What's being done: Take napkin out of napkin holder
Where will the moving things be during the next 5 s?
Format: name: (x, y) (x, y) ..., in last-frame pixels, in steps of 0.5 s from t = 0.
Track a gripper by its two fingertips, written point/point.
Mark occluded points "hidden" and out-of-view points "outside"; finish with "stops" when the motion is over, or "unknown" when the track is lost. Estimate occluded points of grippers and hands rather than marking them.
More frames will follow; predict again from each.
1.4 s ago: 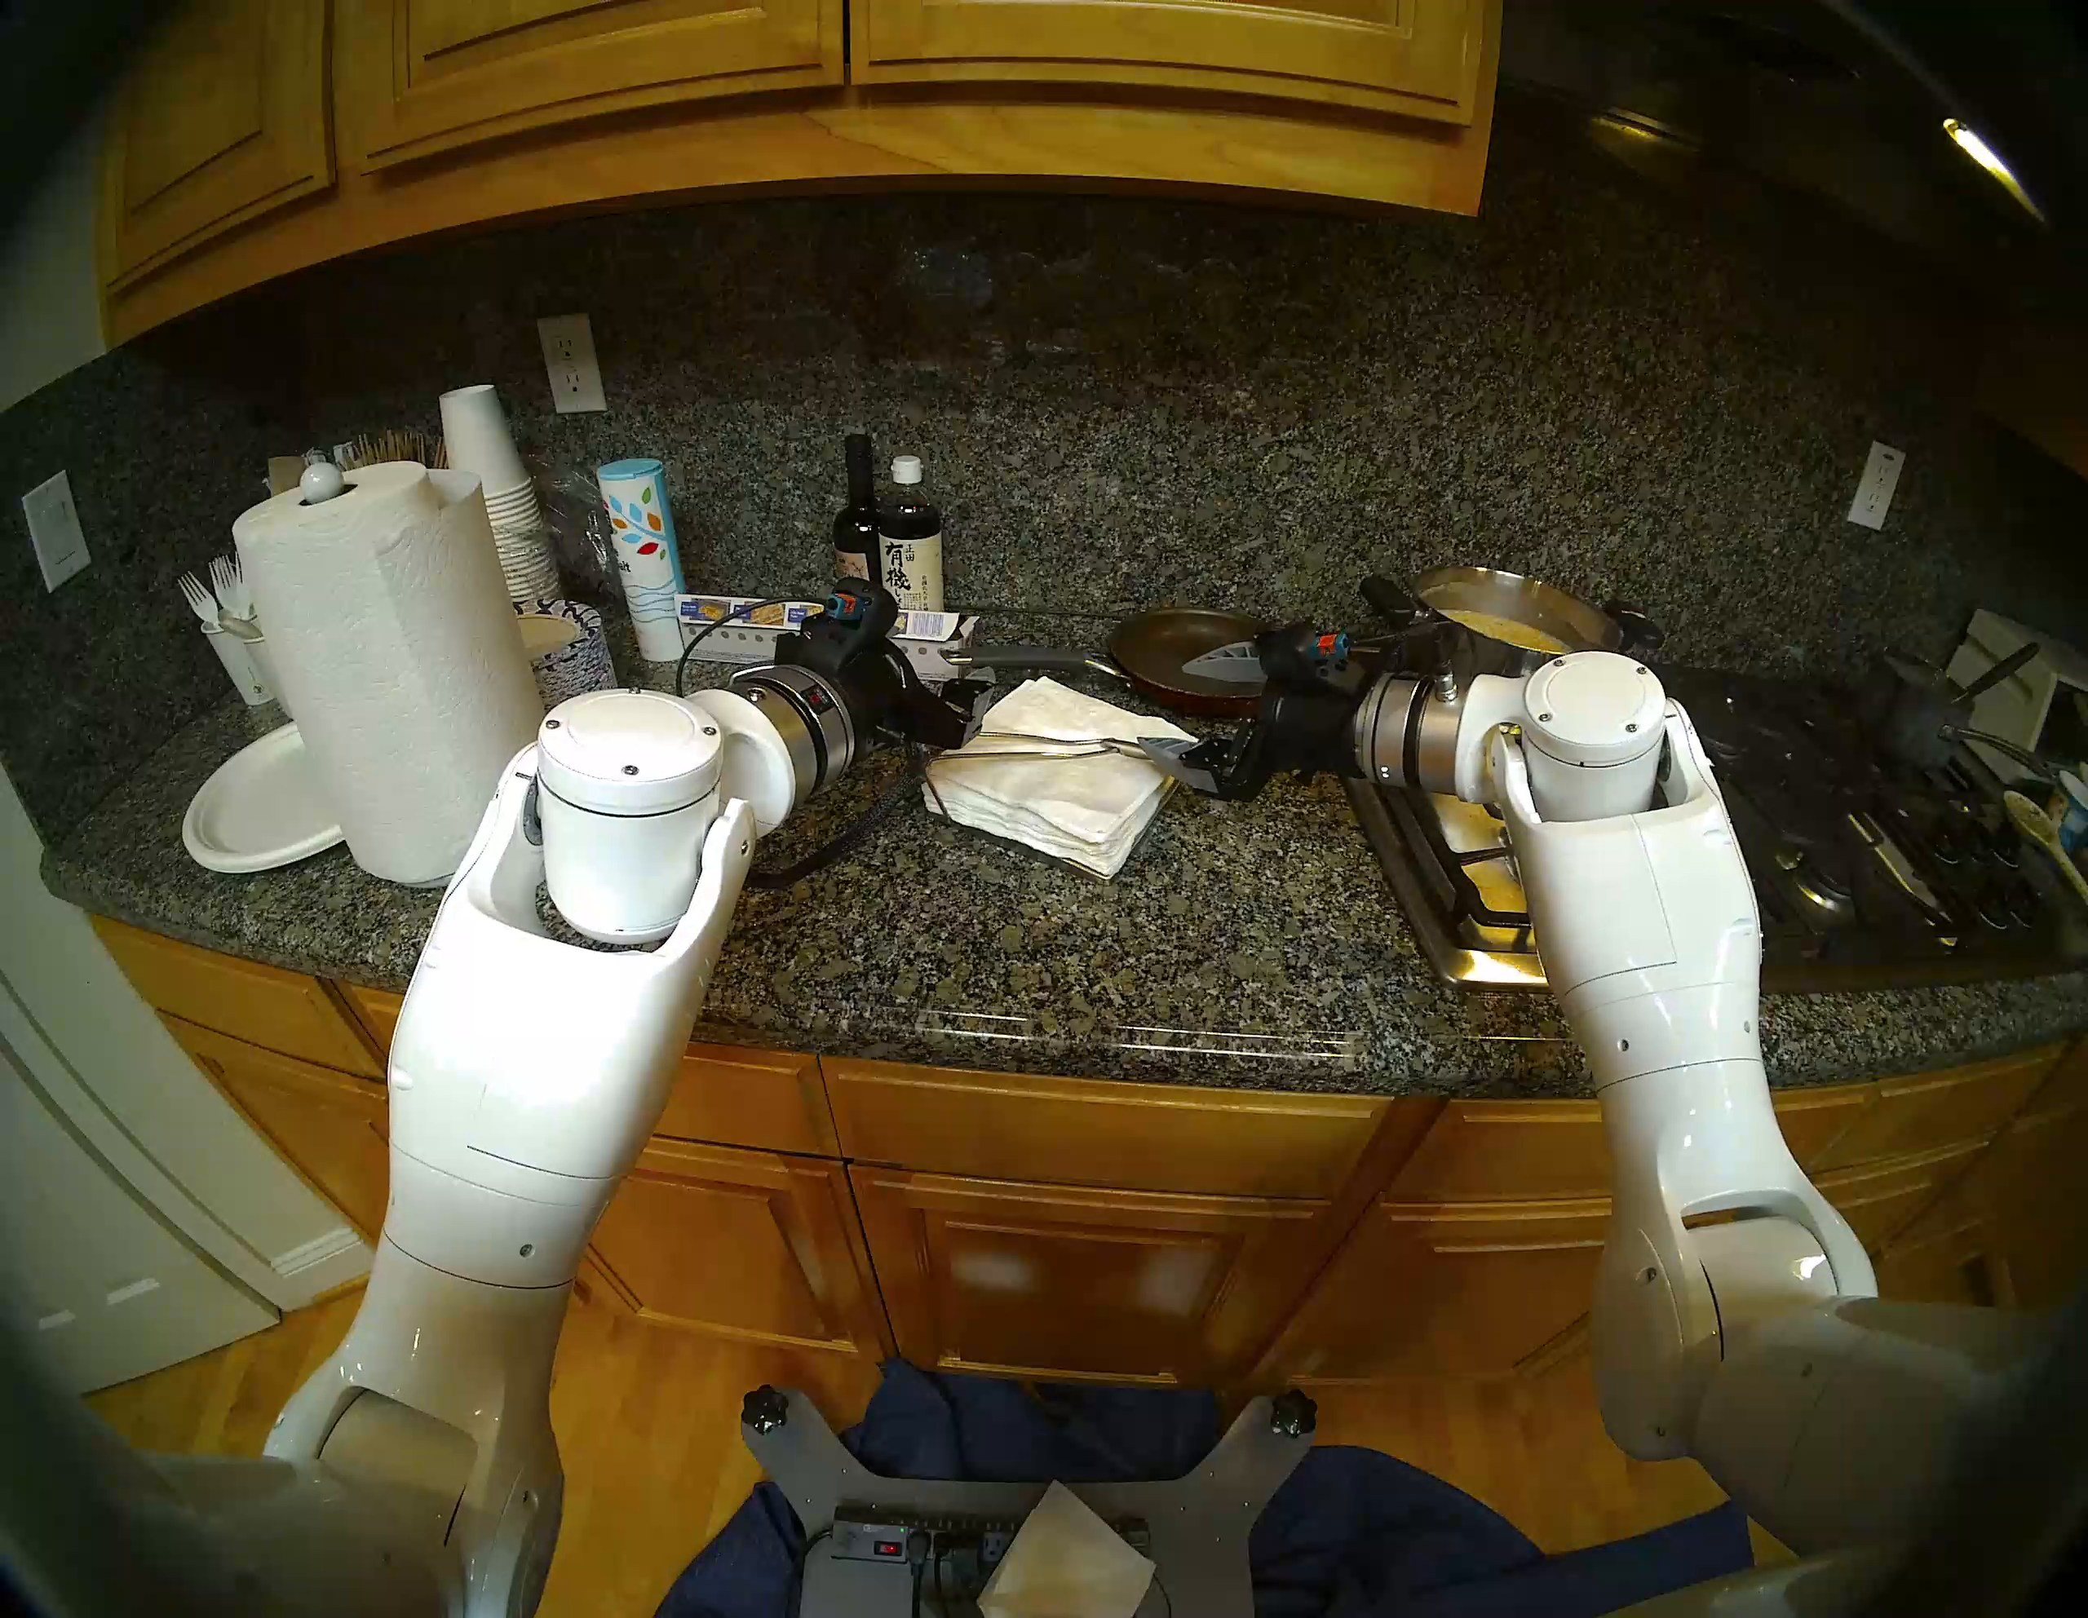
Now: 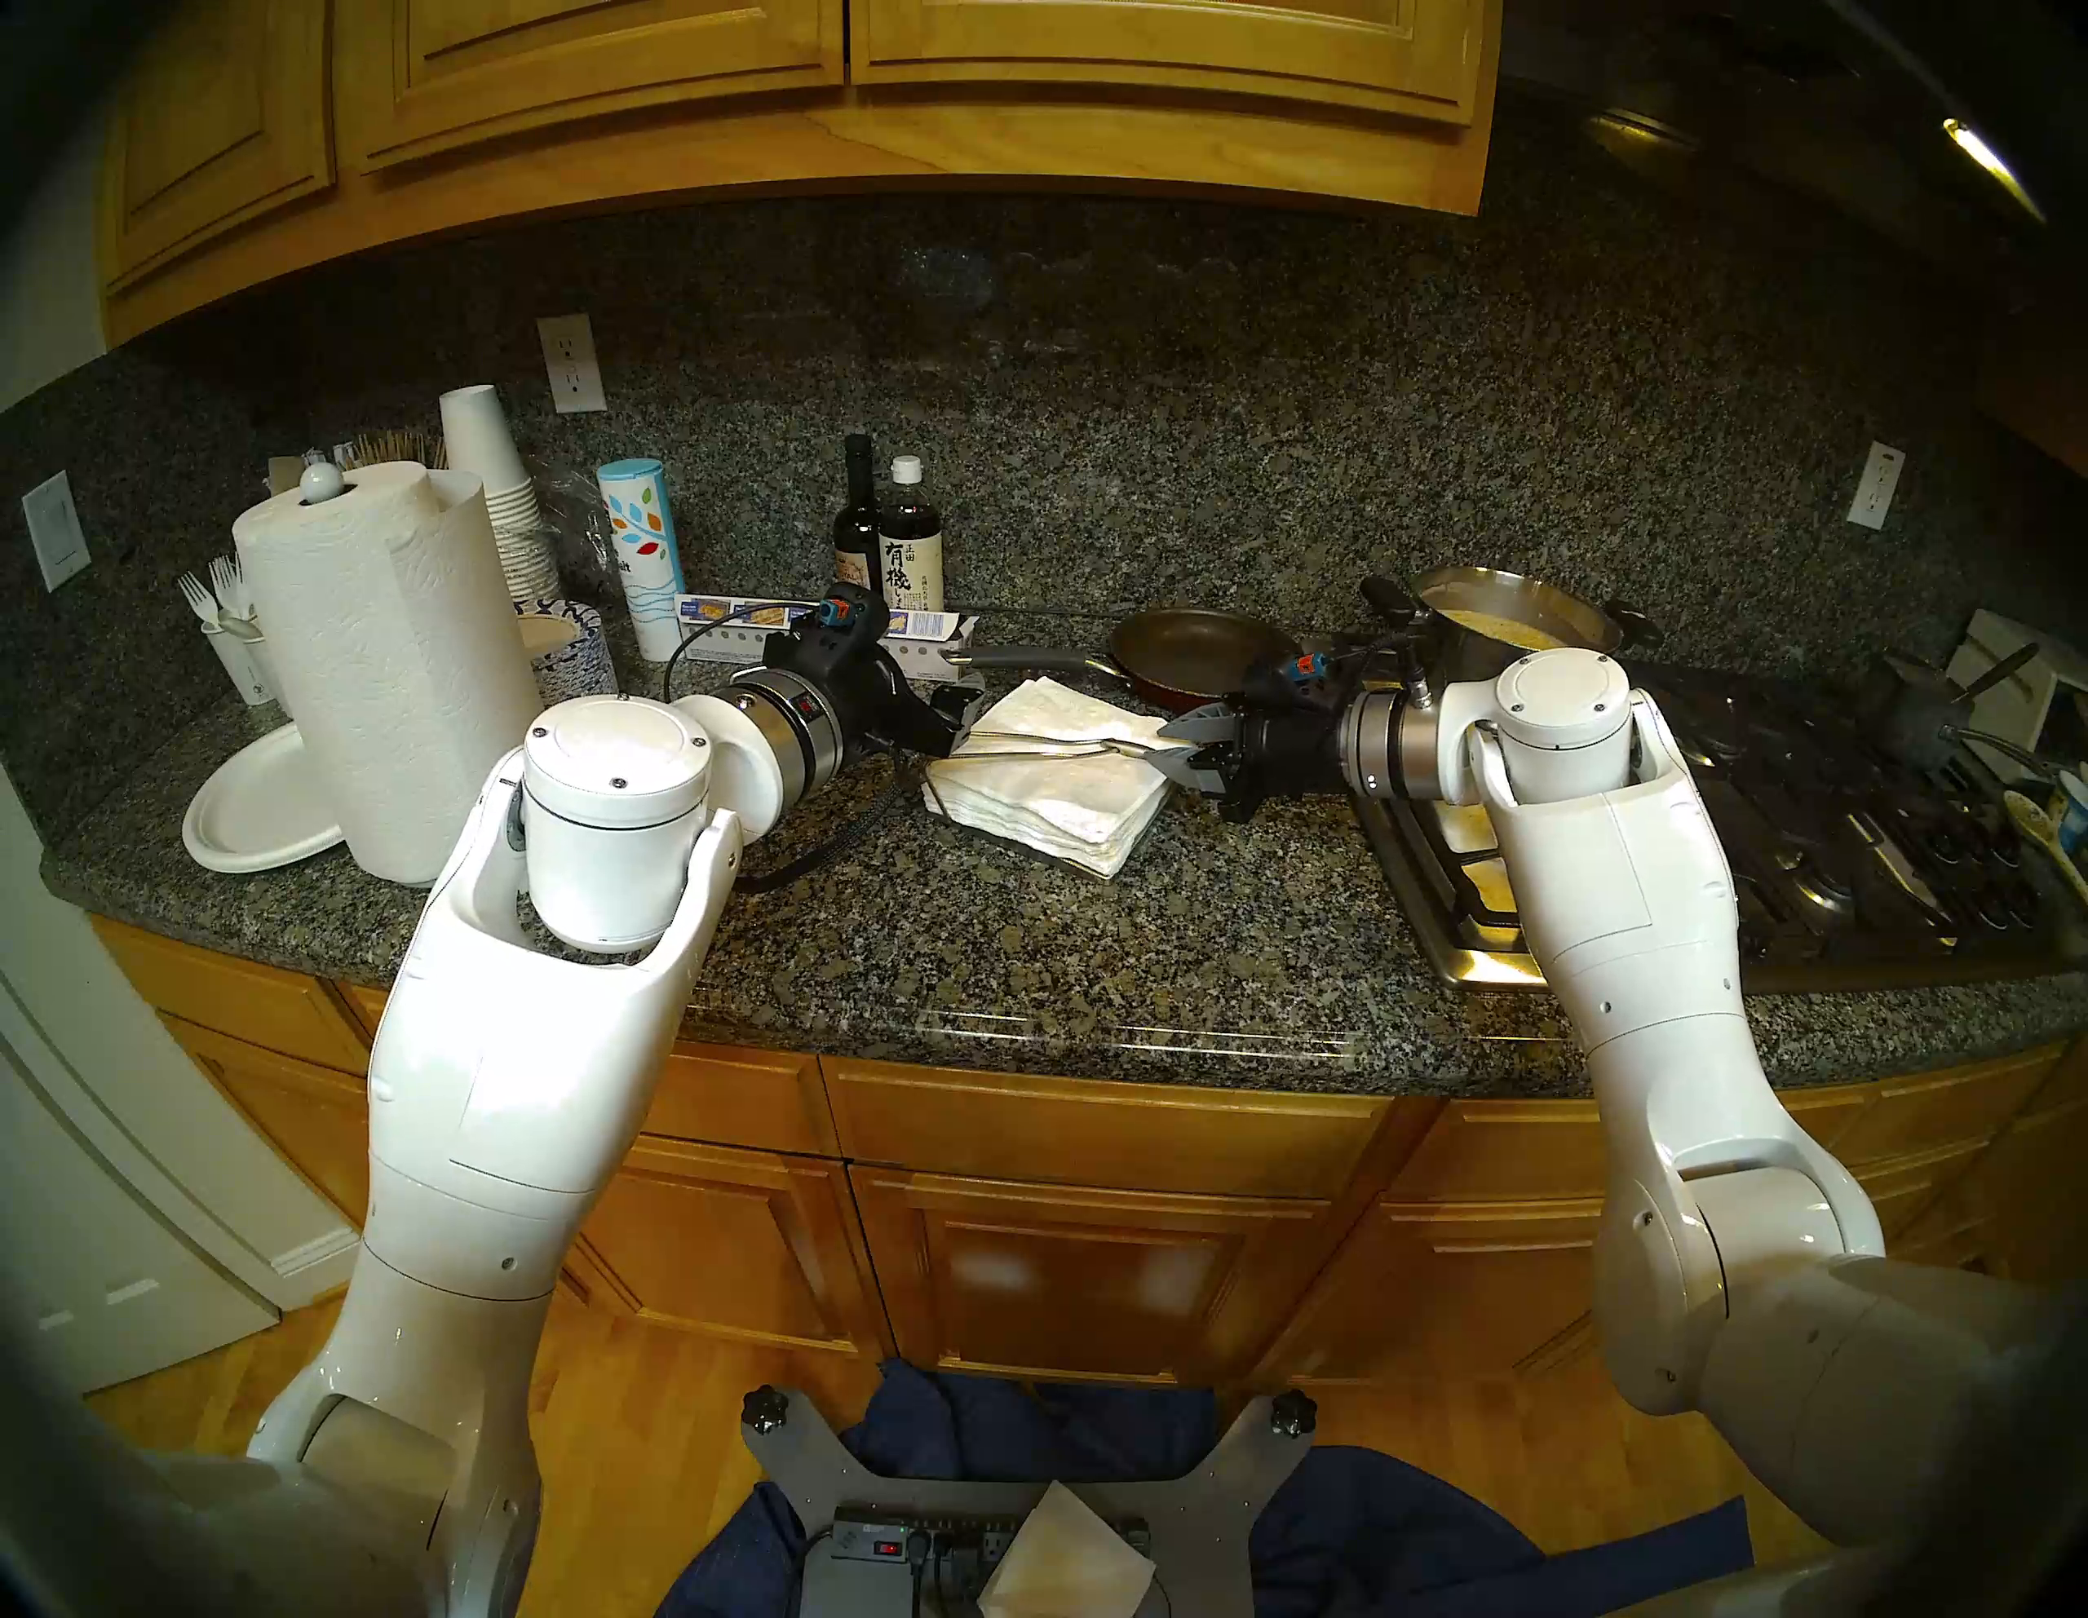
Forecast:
metal wire napkin holder arm: (1044, 750) (1044, 750) (1044, 750) (1042, 744) (1031, 726) (1015, 701) (1000, 696) (985, 690) (966, 684) (939, 679) (921, 683)
robot's left gripper: (861, 635)/(953, 683) (859, 634)/(952, 682) (855, 632)/(949, 680) (853, 635)/(949, 683) (880, 647)/(973, 697) (929, 679)/(1017, 734) (935, 667)/(1023, 724) (927, 653)/(1013, 711) (909, 628)/(998, 681) (888, 603)/(981, 653) (852, 590)/(948, 640)
robot's right gripper: (1204, 731)/(1188, 760) (1192, 739)/(1179, 763) (1181, 741)/(1170, 766) (1180, 742)/(1172, 758) (1171, 704)/(1164, 721) (1148, 663)/(1140, 680) (1122, 640)/(1115, 658) (1111, 631)/(1104, 650) (1116, 612)/(1108, 633) (1142, 630)/(1134, 655) (1148, 712)/(1141, 736)

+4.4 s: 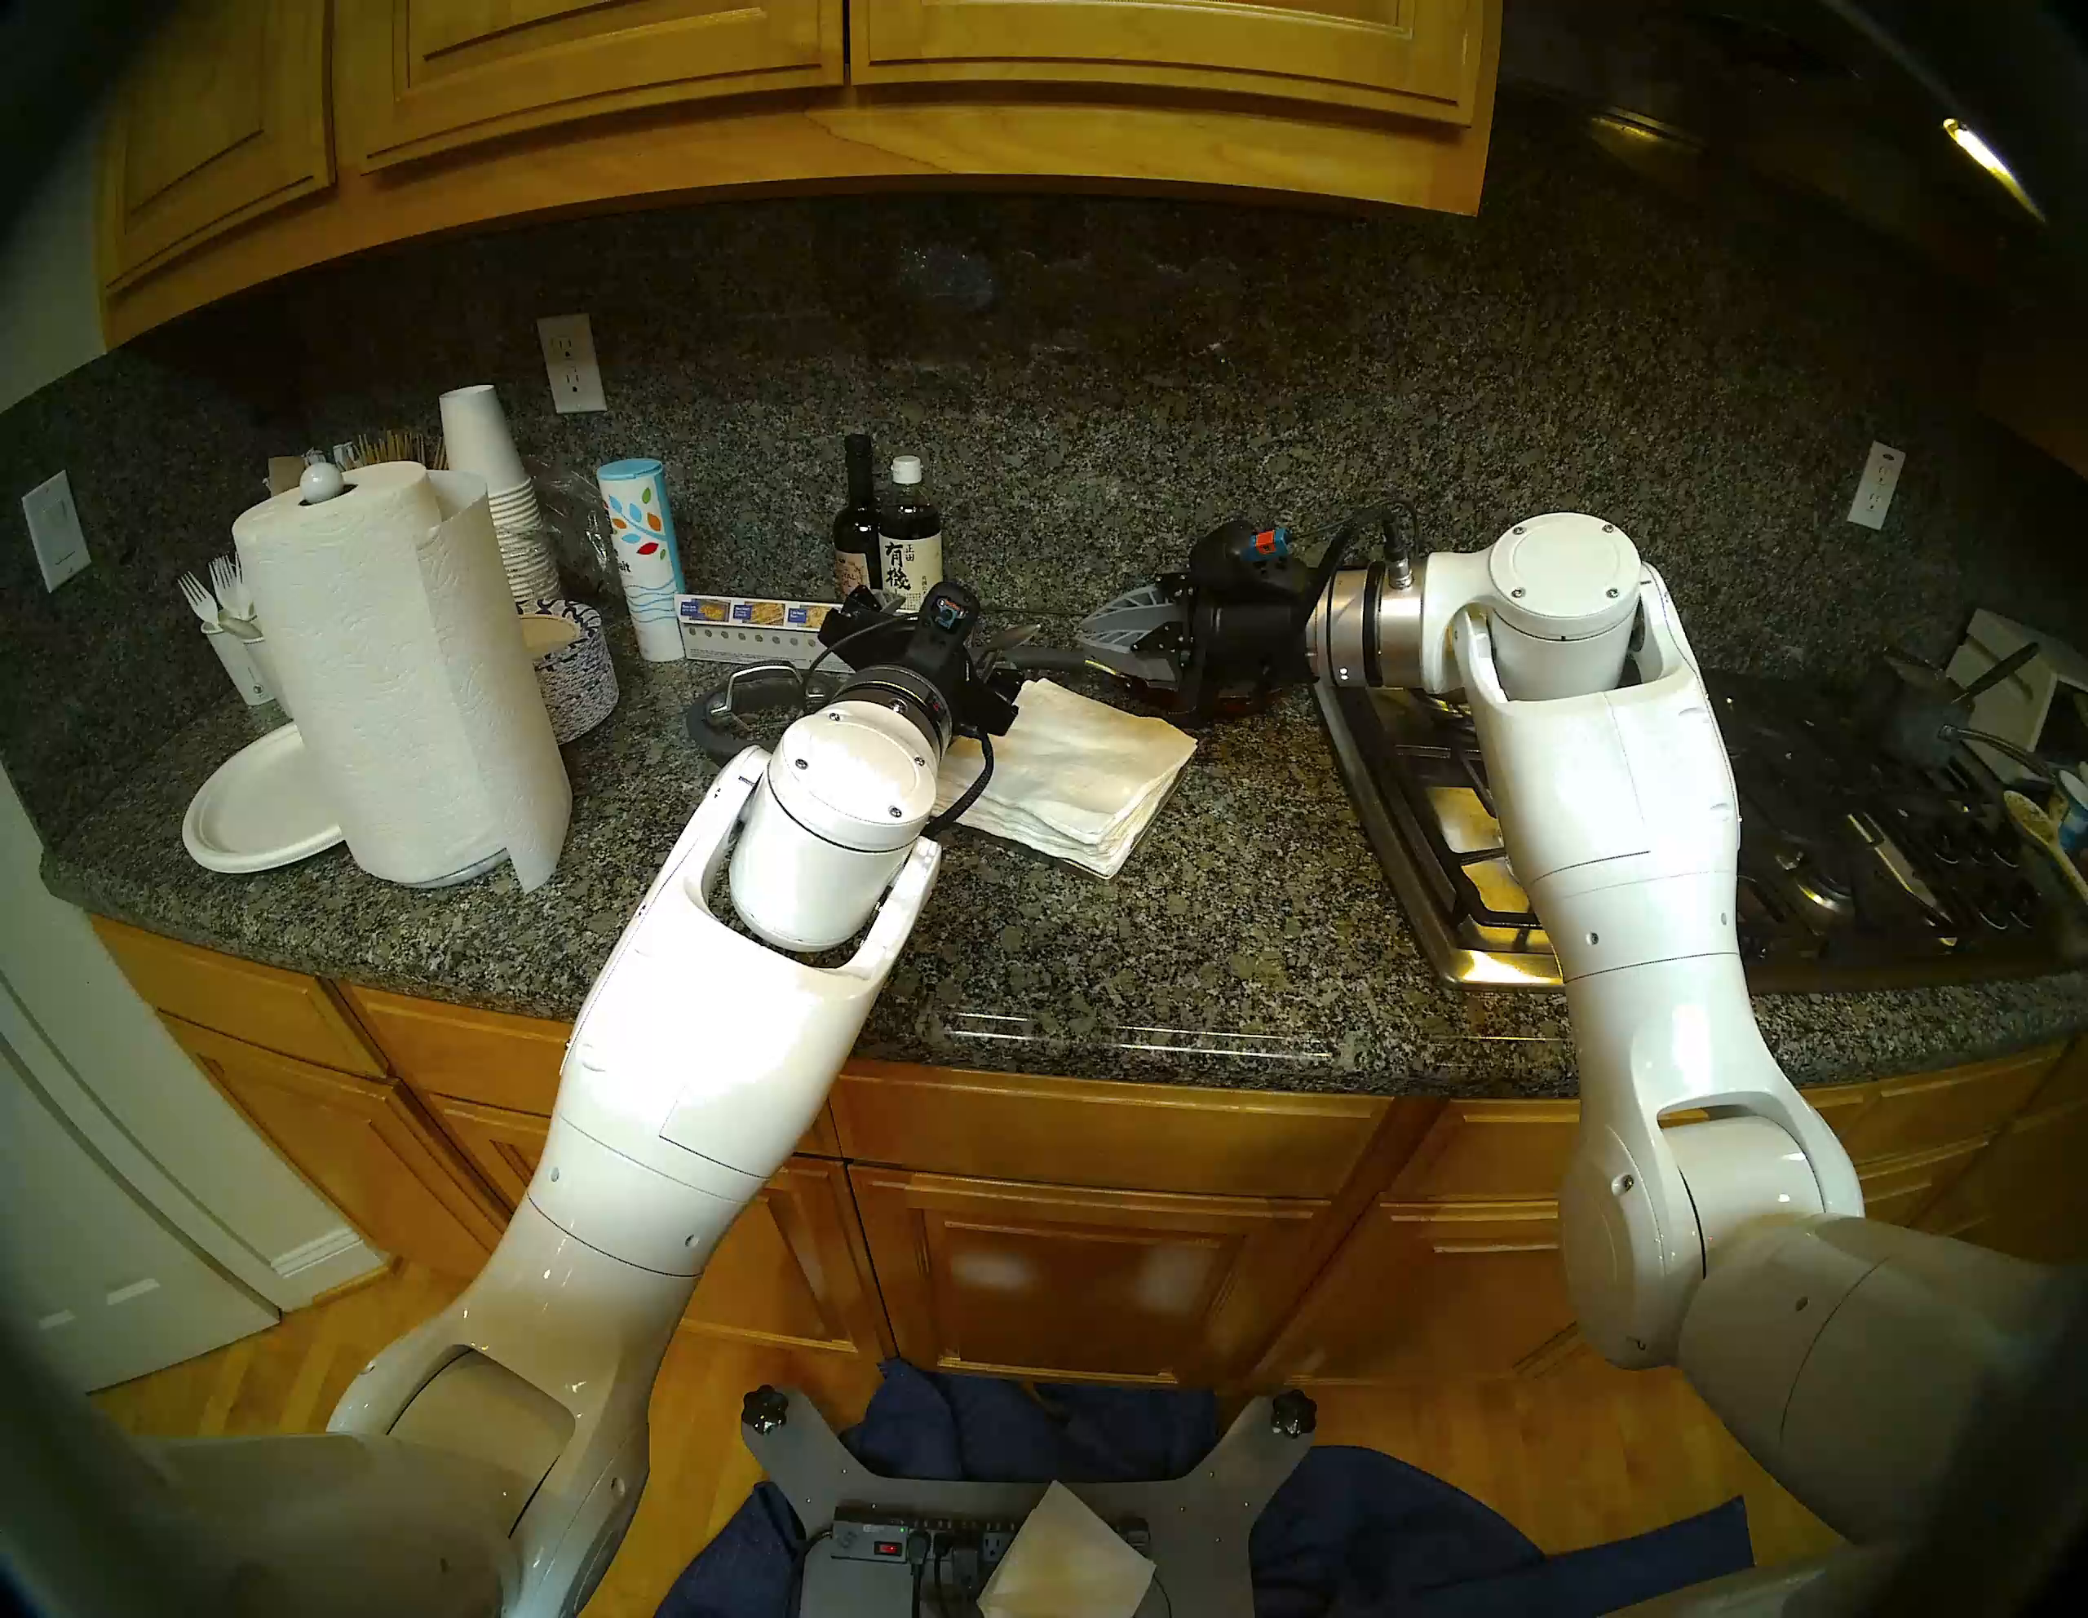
robot's left gripper: (895, 608)/(987, 658) (858, 591)/(954, 641) (885, 595)/(982, 647) (872, 587)/(973, 637) (836, 593)/(938, 641) (832, 597)/(935, 643) (829, 597)/(933, 642) (823, 598)/(926, 643) stops
robot's right gripper: (1136, 618)/(1128, 641) (1148, 699)/(1142, 724) (1147, 740)/(1141, 765) (1132, 774)/(1124, 814) (1137, 780)/(1128, 826) (1133, 785)/(1125, 821) (1160, 738)/(1150, 775) (1151, 744)/(1141, 786) (1138, 766)/(1132, 794) (1138, 769)/(1128, 817) (1135, 780)/(1129, 811)

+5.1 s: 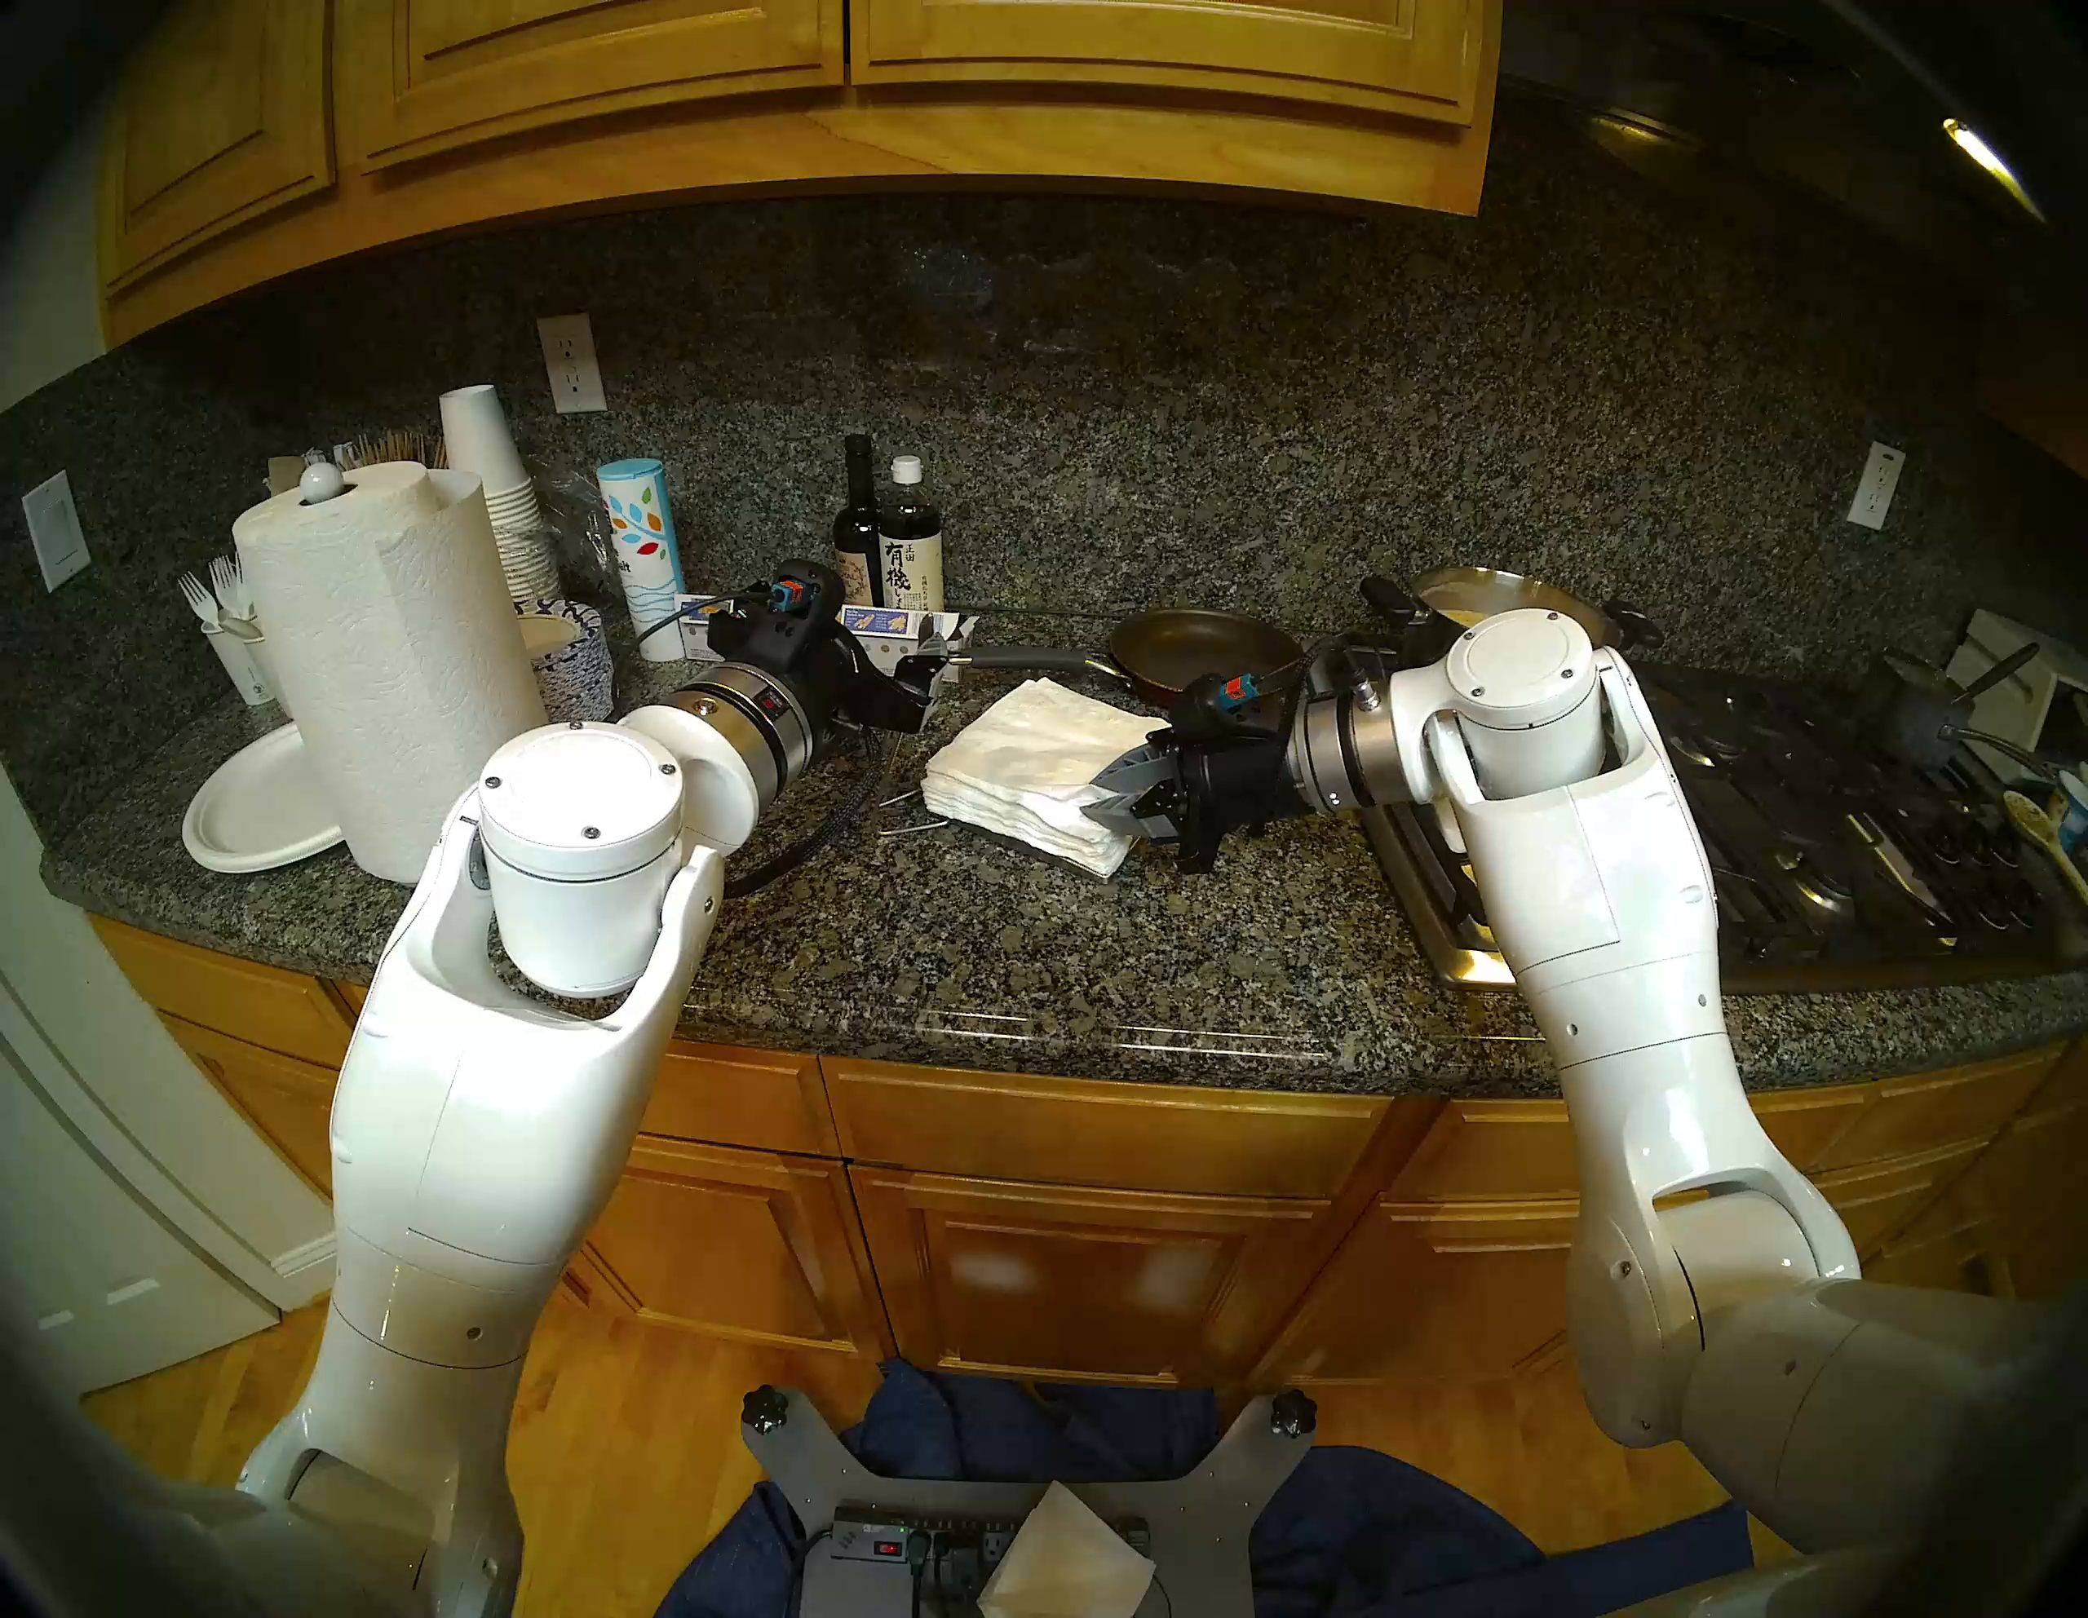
white paper napkin: (1060, 757) (1060, 750) (1075, 742) (1100, 734) (1174, 727) (1276, 773) (1302, 806) (1311, 832) stops
robot's left gripper: (808, 604)/(912, 648) (808, 605)/(912, 649) (805, 606)/(909, 650) (808, 608)/(911, 653) (813, 616)/(915, 660) (831, 622)/(930, 667) (848, 623)/(946, 668) (844, 618)/(943, 664) (848, 617)/(946, 662) (851, 616)/(951, 666) (779, 656)/(880, 705)
robot's right gripper: (1136, 777)/(1130, 807) (1140, 765)/(1133, 796) (1149, 761)/(1149, 763) (1216, 717)/(1215, 719) (1293, 716)/(1292, 718) (1370, 760)/(1369, 762) (1413, 820)/(1411, 822) (1439, 788)/(1428, 816) (1456, 726)/(1428, 786) (1350, 670)/(1318, 732) (1270, 650)/(1249, 691)

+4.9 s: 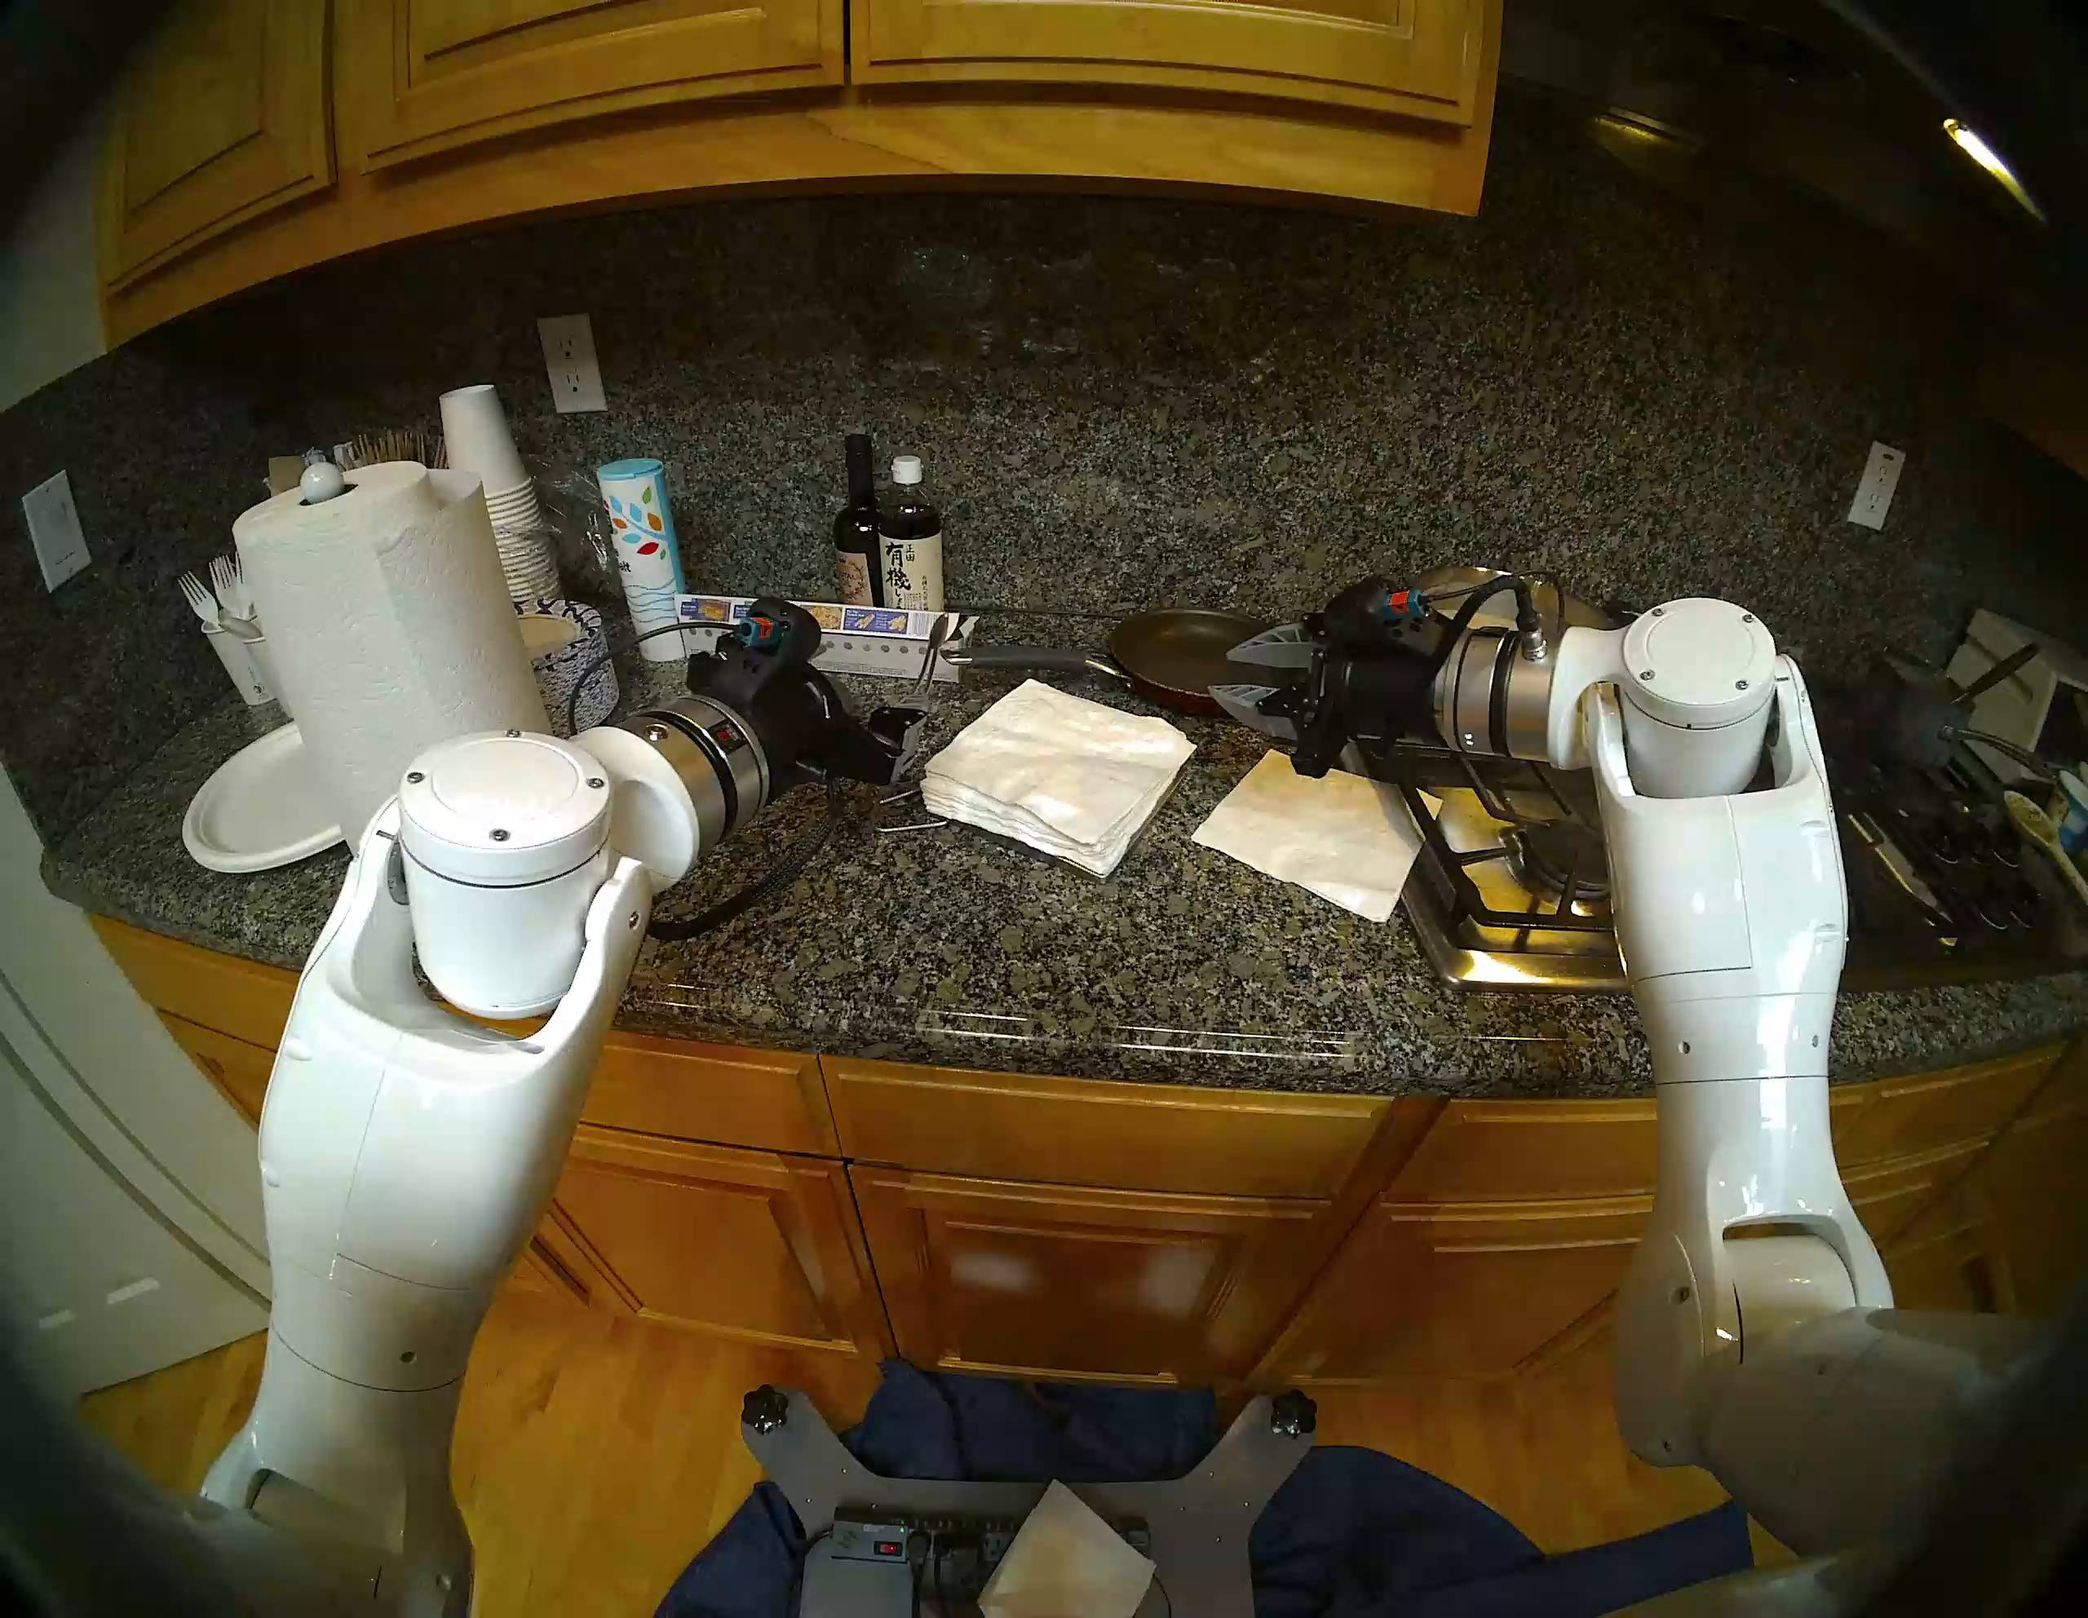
metal wire napkin holder arm: (917, 685) (917, 685) (917, 685) (918, 685) (922, 685) (926, 685) (936, 686) (968, 690) (993, 697) (1018, 716) (1044, 750)
robot's left gripper: (793, 655)/(893, 704) (768, 646)/(869, 690) (792, 630)/(892, 669) (790, 606)/(891, 643) (797, 603)/(898, 639) (825, 606)/(925, 643) (833, 610)/(933, 646) (878, 618)/(976, 658) (855, 588)/(955, 627) (818, 561)/(923, 601) (811, 562)/(917, 601)
robot's right gripper: (1281, 654)/(1258, 698) (1233, 653)/(1218, 687) (1171, 689)/(1160, 716) (1121, 710)/(1114, 729) (1108, 690)/(1102, 707) (1103, 688)/(1097, 706) (1102, 686)/(1096, 704) (1099, 684)/(1094, 701) (1104, 684)/(1098, 701) (1130, 707)/(1125, 725) (1171, 700)/(1164, 718)

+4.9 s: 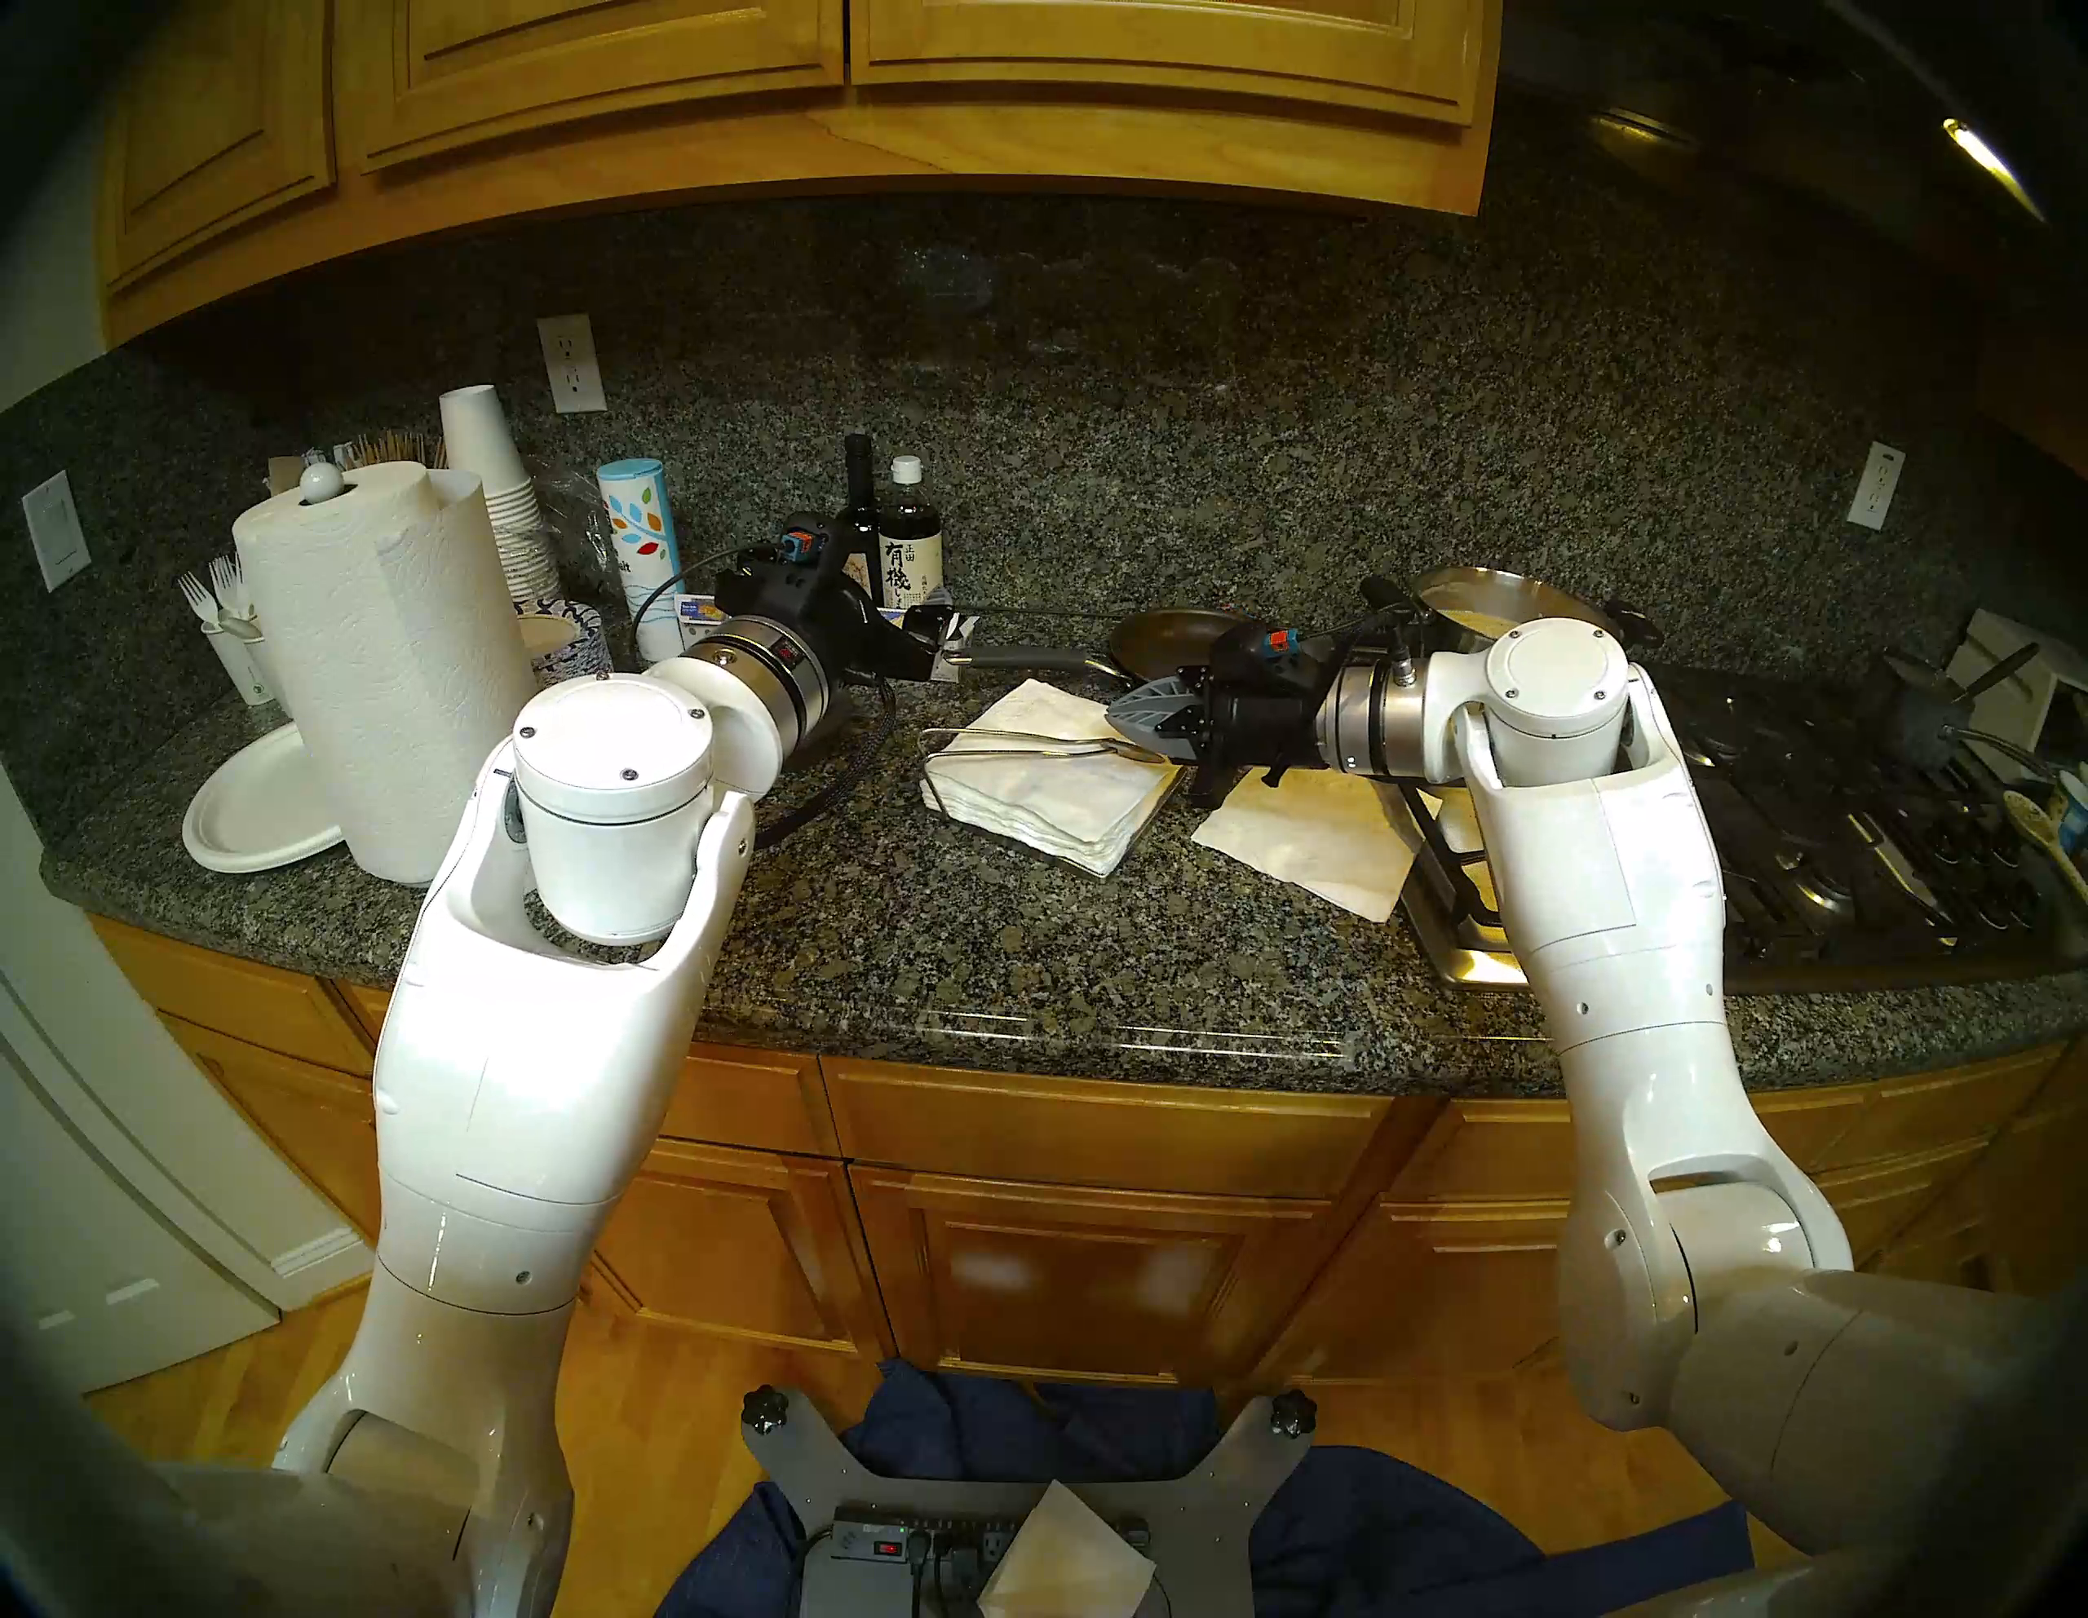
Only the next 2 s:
robot's left gripper: (811, 560)/(917, 599) (836, 595)/(937, 639) (845, 626)/(942, 675) stops
robot's right gripper: (1160, 705)/(1153, 723) (1221, 665)/(1213, 683) (1300, 618)/(1287, 644) (1334, 588)/(1289, 669) (1338, 585)/(1290, 666)

